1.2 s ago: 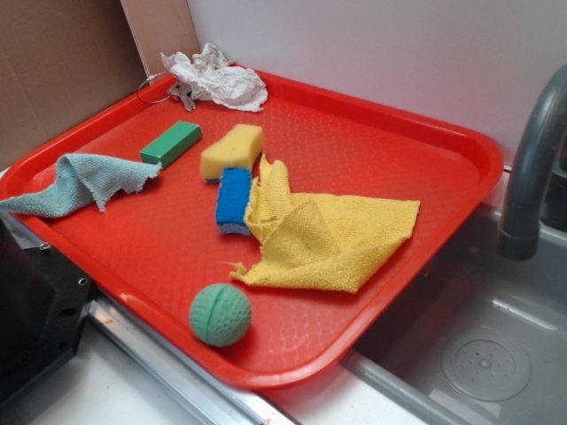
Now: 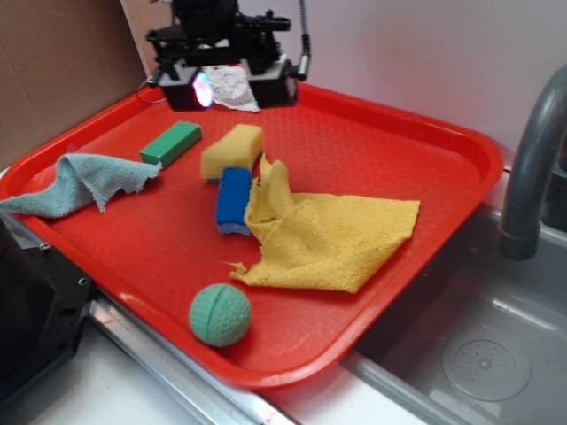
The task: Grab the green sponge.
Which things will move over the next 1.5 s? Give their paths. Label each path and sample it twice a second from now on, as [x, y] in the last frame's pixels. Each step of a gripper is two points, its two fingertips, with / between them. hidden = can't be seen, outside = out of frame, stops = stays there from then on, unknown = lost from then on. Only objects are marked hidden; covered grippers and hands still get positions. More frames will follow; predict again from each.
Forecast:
yellow sponge with green underside: [232, 153] [232, 153] [239, 146] [245, 138]
robot's right gripper: [200, 109]/[266, 105] [222, 154]/[282, 158] [230, 156]/[287, 163] [232, 135]/[263, 138]

